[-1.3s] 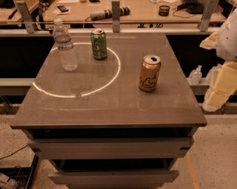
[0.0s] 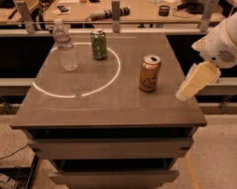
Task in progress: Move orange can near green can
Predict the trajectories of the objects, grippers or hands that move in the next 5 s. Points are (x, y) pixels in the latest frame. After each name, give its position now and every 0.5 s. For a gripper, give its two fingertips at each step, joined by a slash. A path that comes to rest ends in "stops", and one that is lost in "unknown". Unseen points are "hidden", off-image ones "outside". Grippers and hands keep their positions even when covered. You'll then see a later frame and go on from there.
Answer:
orange can: (150, 73) (150, 73) (150, 73) (150, 73) (150, 73) (152, 69) (153, 59) (148, 49) (138, 44) (125, 43) (119, 44)
robot gripper: (180, 97)/(193, 47) (164, 92)/(181, 48) (153, 89)/(173, 50) (148, 86)/(168, 49) (143, 80)/(159, 52) (145, 74)/(154, 55) (147, 63)/(153, 48) (142, 51)/(148, 38) (133, 44)/(139, 32) (120, 43)/(126, 32) (113, 45)/(120, 34)

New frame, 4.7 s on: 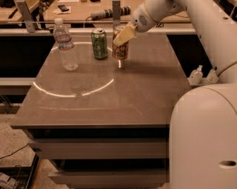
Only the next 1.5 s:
orange can: (121, 43) (118, 45) (115, 48) (113, 49)
robot gripper: (116, 43)/(122, 32) (112, 46)/(119, 35) (109, 48)/(115, 37) (107, 50)/(113, 39)

